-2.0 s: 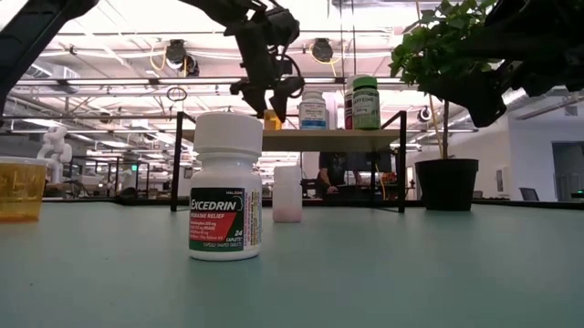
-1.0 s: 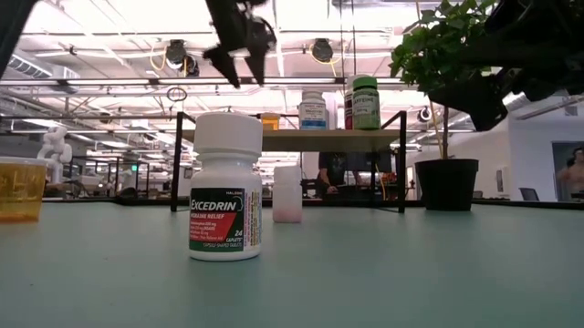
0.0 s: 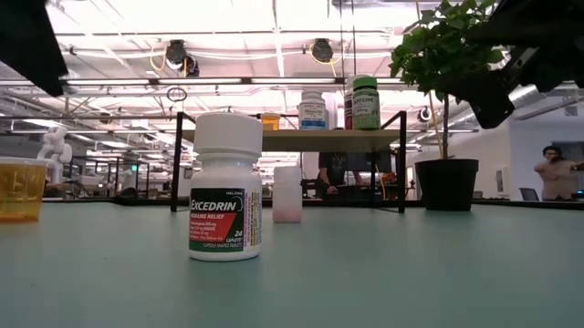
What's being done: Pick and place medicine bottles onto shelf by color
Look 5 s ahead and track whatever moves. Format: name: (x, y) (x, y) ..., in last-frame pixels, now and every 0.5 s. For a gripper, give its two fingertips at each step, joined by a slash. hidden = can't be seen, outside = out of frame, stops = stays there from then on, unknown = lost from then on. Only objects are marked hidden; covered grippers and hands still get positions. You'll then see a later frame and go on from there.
amber pill bottle: (17, 190) (17, 190) (17, 190) (17, 190) (17, 190) (17, 190) (17, 190) (15, 190) (13, 190) (13, 190) (39, 171)
robot's left gripper: (64, 96)/(68, 78) (75, 80)/(75, 57) (89, 97)/(94, 81) (82, 128)/(85, 119) (83, 128)/(88, 118) (86, 126)/(93, 116) (85, 130)/(88, 123) (48, 149)/(54, 154) (20, 176)/(19, 189) (8, 183)/(10, 190) (28, 174)/(34, 178)
robot's right gripper: (462, 39)/(435, 84) (480, 17)/(440, 64) (484, 20)/(439, 68) outside/(434, 35) (446, 19)/(386, 50) (415, 25)/(372, 60) (417, 32)/(374, 66) (418, 35)/(374, 68) (419, 43)/(376, 76) (419, 48)/(376, 80) (416, 28)/(374, 66)

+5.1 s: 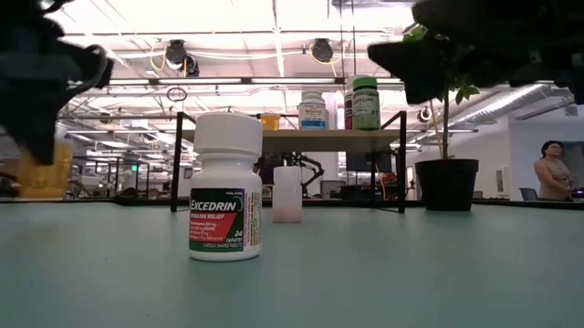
amber pill bottle: (46, 166) (130, 107) (203, 78) (253, 97) (265, 115) (269, 120) stops
robot's left gripper: (41, 165)/(48, 167) (125, 112)/(136, 104) (198, 76)/(208, 66) (259, 95)/(270, 91) (256, 123)/(267, 121) (260, 122)/(276, 119) (245, 101)/(265, 98) (262, 67)/(276, 60) (246, 69)/(220, 32) (242, 99)/(202, 57) (251, 156)/(220, 145)
robot's right gripper: (410, 19)/(370, 56) (358, 45)/(340, 67) (357, 47)/(339, 70) (366, 74)/(348, 94) (369, 83)/(350, 102) (369, 83)/(351, 102) (370, 83)/(351, 103) (404, 74)/(372, 100) (414, 63)/(378, 91) (415, 48)/(378, 80) (416, 53)/(379, 84)

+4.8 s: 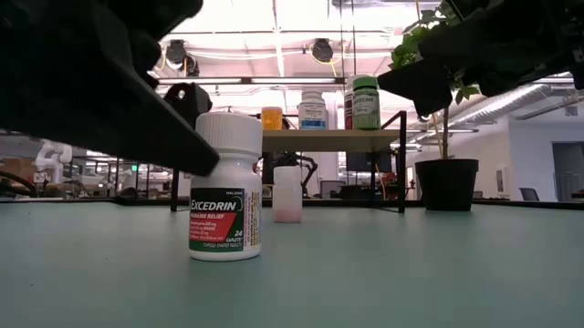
Excedrin bottle: (225, 187) (243, 169) (263, 124) (269, 101) (266, 105) (268, 114) stops
robot's left gripper: (248, 170)/(210, 161) (248, 149)/(228, 140) (273, 91)/(275, 82) (276, 94)/(283, 91) (269, 92)/(277, 89) (269, 105)/(277, 103) (270, 108)/(282, 104) (267, 55)/(277, 41) (270, 83)/(272, 66) (284, 168)/(290, 167) (290, 169)/(301, 164)
robot's right gripper: (416, 53)/(379, 83) (416, 53)/(379, 84) (415, 47)/(378, 79) (410, 42)/(375, 74) (412, 50)/(376, 80) (410, 45)/(375, 76) (411, 52)/(376, 82) (413, 65)/(378, 93) (412, 53)/(377, 83) (410, 40)/(375, 74) (412, 51)/(377, 82)

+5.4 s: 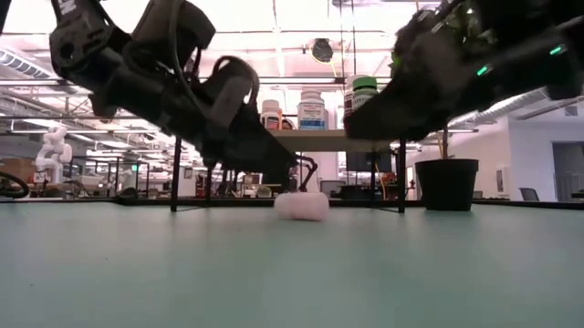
translucent white bottle: (302, 206) (302, 206) (290, 205) (282, 205) (282, 205) (283, 205) (282, 193) (278, 130) (275, 67) (274, 45) (272, 44)
robot's left gripper: (282, 171)/(294, 163) (263, 122)/(277, 105) (246, 142)/(264, 124) (241, 147)/(259, 129) (249, 144)/(259, 147) (245, 186)/(260, 187) (241, 189)/(255, 186) (234, 165)/(247, 155) (240, 40)/(238, 1) (258, 48)/(258, 10) (262, 56)/(264, 23)
robot's right gripper: (343, 122)/(347, 133) (305, 190)/(317, 193) (299, 211)/(306, 211) (298, 203)/(302, 203) (310, 144)/(314, 146) (292, 157)/(303, 154) (278, 211)/(293, 207) (280, 199)/(287, 196) (280, 100)/(288, 91) (281, 76)/(289, 66) (279, 67)/(286, 57)

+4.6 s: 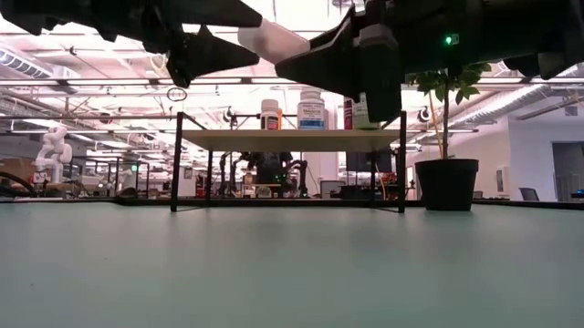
translucent white bottle: (274, 43) (272, 44) (276, 59) (266, 77) (252, 72) (235, 92) (236, 119) stops
robot's left gripper: (259, 54)/(260, 17) (262, 52)/(263, 26) (266, 61)/(269, 45) (258, 75)/(263, 62) (246, 70)/(254, 63) (231, 81)/(239, 78) (233, 118)/(241, 117) (236, 116)/(246, 115) (232, 116)/(247, 113) (224, 46)/(229, 29) (193, 71)/(190, 64)
robot's right gripper: (280, 70)/(288, 60) (279, 67)/(287, 57) (281, 82)/(292, 70) (294, 102)/(314, 89) (301, 130)/(311, 132) (318, 158)/(326, 156) (331, 161)/(338, 163) (340, 166)/(346, 170) (340, 166)/(345, 170) (358, 69)/(362, 80) (427, 48)/(424, 55)

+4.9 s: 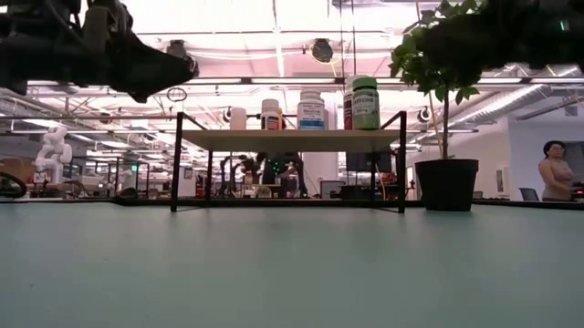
robot's left gripper: (195, 74)/(192, 64) (191, 69)/(191, 69) (169, 72)/(169, 72) (153, 68)/(153, 68) (153, 74)/(153, 74) (151, 82)/(151, 82) (144, 81)/(144, 81) (142, 81)/(142, 81) (141, 76)/(140, 76) stops
robot's right gripper: (421, 24)/(413, 38) (435, 69)/(435, 69) (444, 68)/(444, 68) (444, 65)/(444, 66) (444, 65)/(444, 66) (444, 66)/(444, 66) (444, 67)/(444, 67) (444, 67)/(444, 67) (446, 63)/(445, 63) (460, 63)/(459, 63) (461, 71)/(461, 71)

